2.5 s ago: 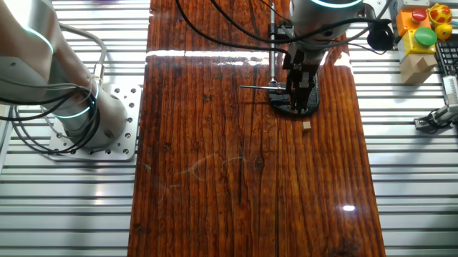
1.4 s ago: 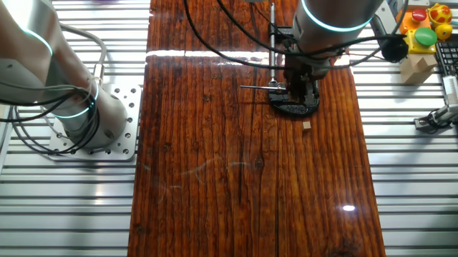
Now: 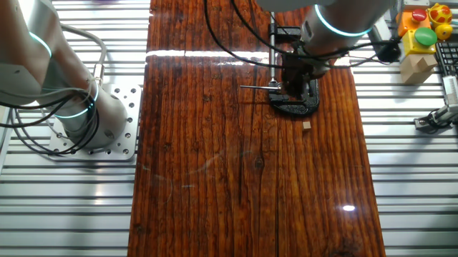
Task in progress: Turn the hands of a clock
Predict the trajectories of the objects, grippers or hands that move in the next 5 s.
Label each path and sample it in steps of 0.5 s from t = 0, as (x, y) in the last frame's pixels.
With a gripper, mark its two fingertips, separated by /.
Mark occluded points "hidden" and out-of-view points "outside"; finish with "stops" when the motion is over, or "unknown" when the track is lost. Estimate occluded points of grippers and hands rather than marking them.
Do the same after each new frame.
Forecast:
gripper: (284, 92)/(284, 92) (279, 89)/(279, 89) (278, 89)/(278, 89) (279, 90)/(279, 90) (275, 89)/(275, 89) (256, 91)/(256, 91) (252, 94)/(252, 94) (248, 95)/(248, 95) (245, 94)/(245, 94) (247, 89)/(247, 89) (249, 84)/(249, 84)

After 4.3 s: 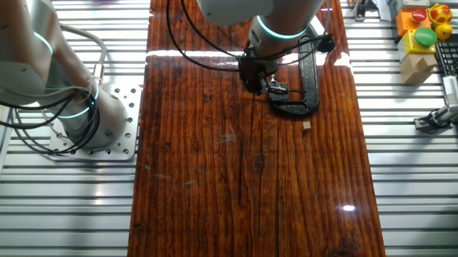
silver metal clock hand: (263, 85) (265, 82) (266, 79) (269, 77) (270, 75) stops
gripper: (246, 90)/(246, 90) (248, 85)/(248, 85) (251, 80)/(251, 80) (253, 74)/(253, 74) (256, 72)/(256, 72) (260, 71)/(260, 71) (264, 69)/(264, 69) stops

